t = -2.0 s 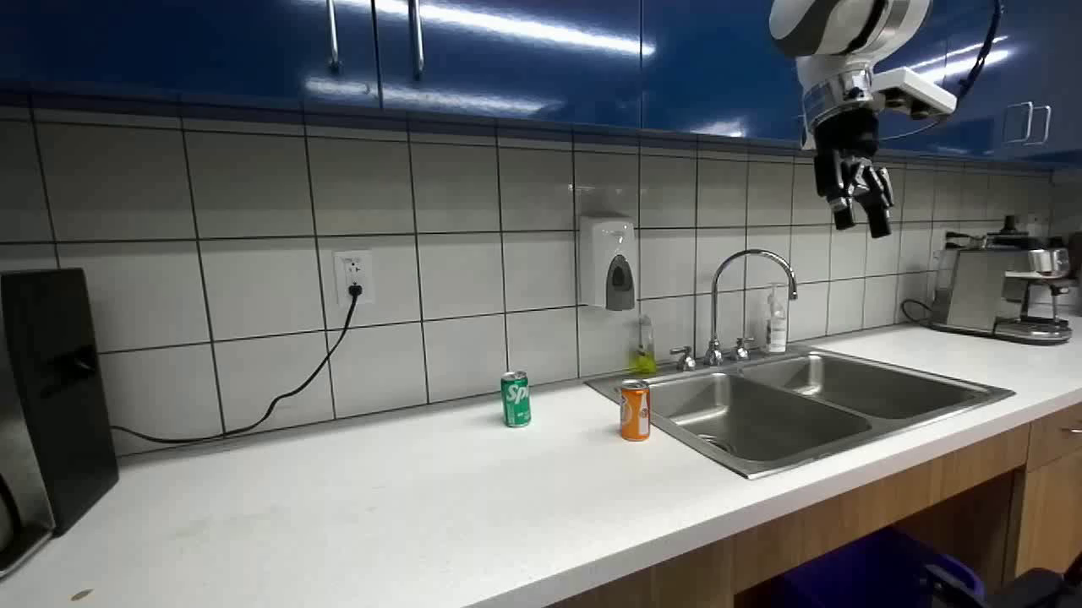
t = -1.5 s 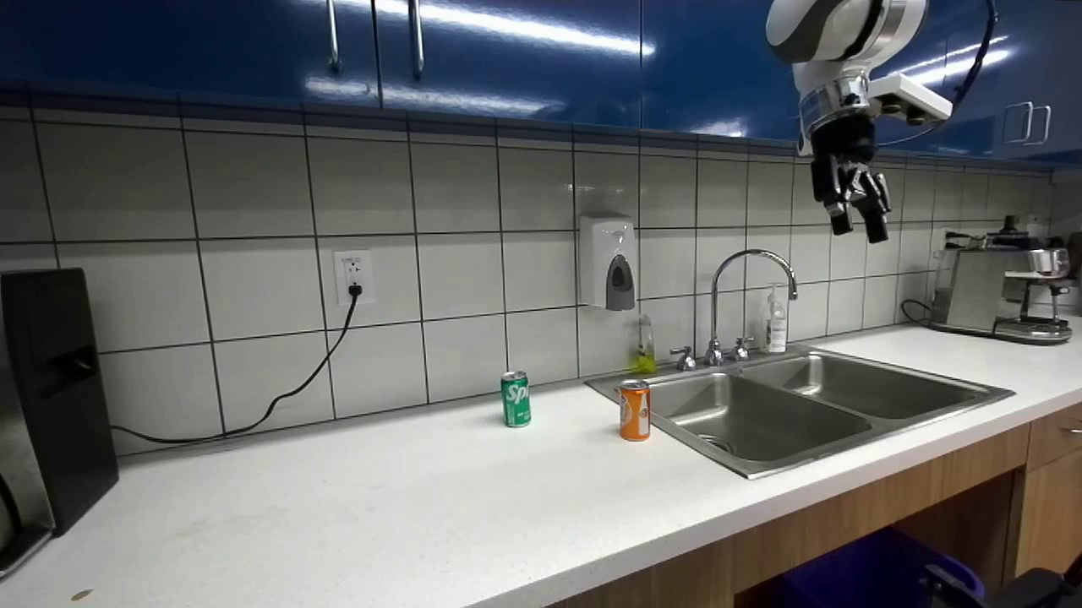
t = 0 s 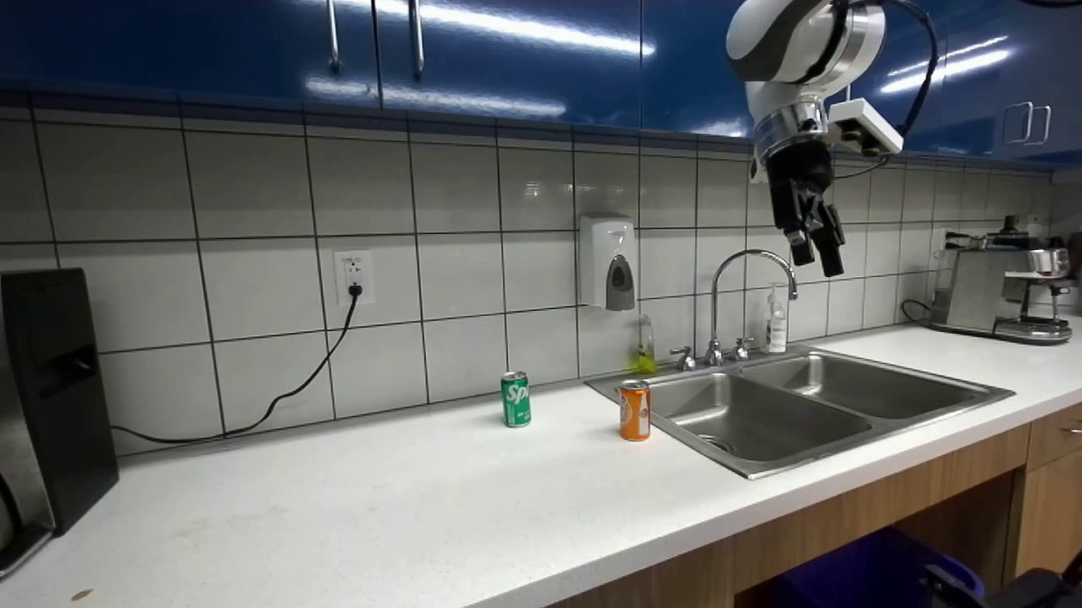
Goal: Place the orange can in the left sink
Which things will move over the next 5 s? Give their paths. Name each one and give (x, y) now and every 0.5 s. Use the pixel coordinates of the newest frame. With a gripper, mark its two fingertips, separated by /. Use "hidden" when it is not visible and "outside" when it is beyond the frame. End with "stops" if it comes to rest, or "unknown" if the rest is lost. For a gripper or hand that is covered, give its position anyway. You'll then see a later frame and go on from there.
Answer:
gripper: (832, 275)/(809, 264) (777, 309)/(758, 302) (738, 334)/(714, 329) (713, 356)/(687, 358) (694, 378)/(667, 383) (673, 393)/(645, 401) (660, 393)/(631, 402) (660, 393)/(631, 401) (659, 394)/(630, 402) (655, 396)/(626, 406) (664, 394)/(634, 405)

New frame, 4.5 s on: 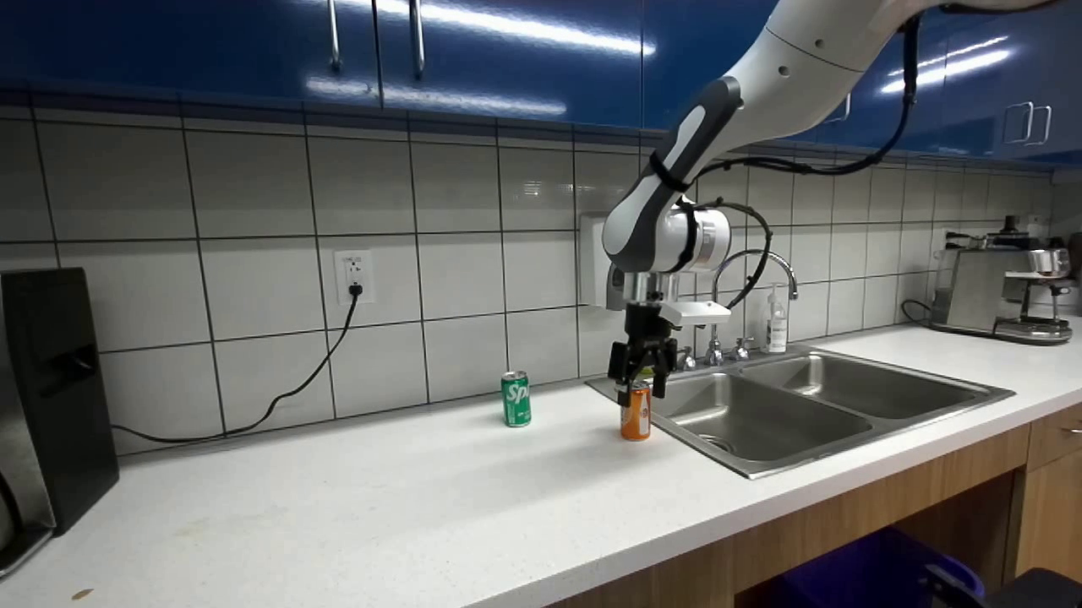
gripper: (655, 396)/(626, 405) (664, 395)/(635, 406) (659, 397)/(629, 409) (658, 395)/(629, 408) (653, 391)/(624, 405) (655, 394)/(626, 409) (649, 391)/(621, 406) (644, 395)/(619, 409) (638, 399)/(619, 409) stops

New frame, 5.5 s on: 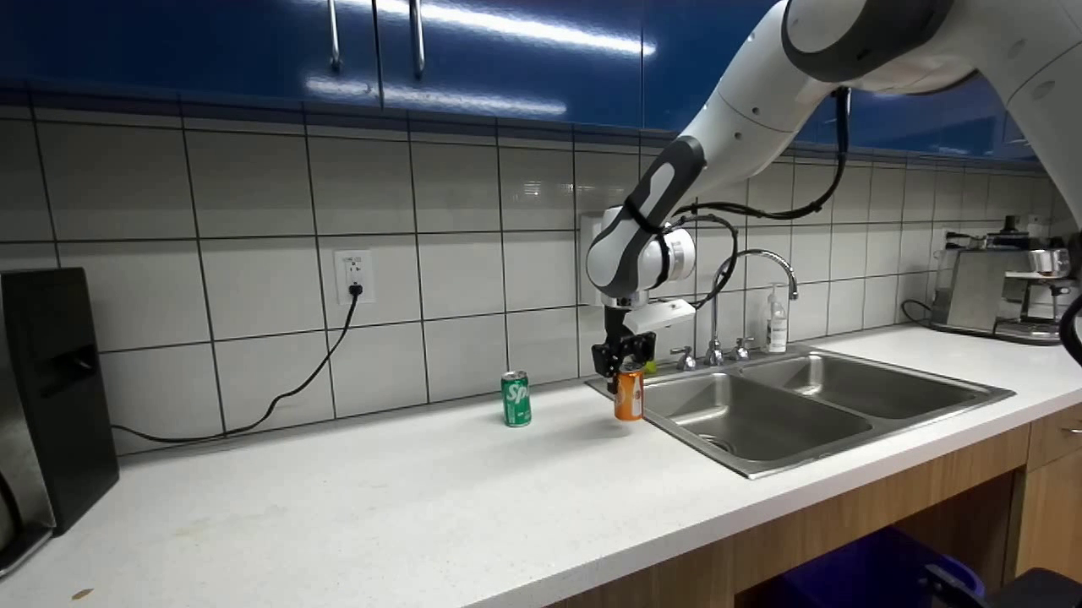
orange soda can: (627, 392) (647, 376) (683, 370) (715, 373) (747, 377) (750, 378) (752, 379) (754, 381) (754, 394) (760, 410) (762, 425)
gripper: (634, 382)/(614, 391) (653, 368)/(631, 376) (691, 361)/(667, 368) (731, 363)/(705, 370) (758, 369)/(730, 374) (766, 370)/(737, 376) (766, 370)/(737, 376) (766, 373)/(737, 378) (766, 385)/(738, 391) (771, 402)/(743, 408) (776, 418)/(747, 423)

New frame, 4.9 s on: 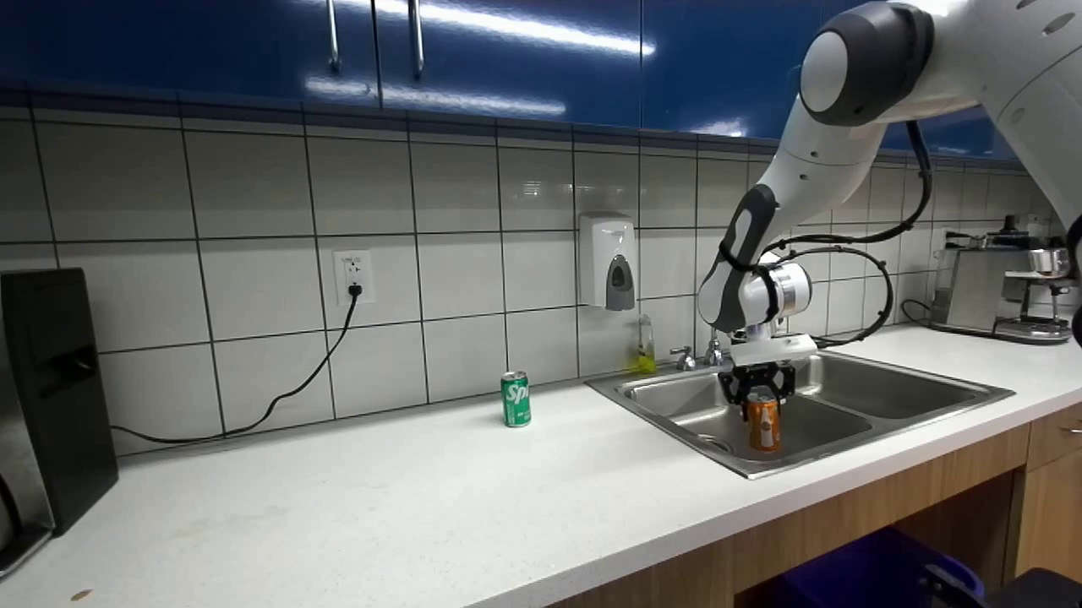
orange soda can: (762, 422) (758, 431) (749, 436) (746, 442) stops
gripper: (775, 415)/(747, 420) (771, 425)/(743, 430) (761, 429)/(733, 433) (759, 439)/(732, 443) (760, 440)/(734, 444) (769, 434)/(730, 439) (766, 419)/(727, 424) (762, 397)/(722, 403) (770, 385)/(730, 392) (776, 379)/(735, 387) (768, 384)/(729, 393)

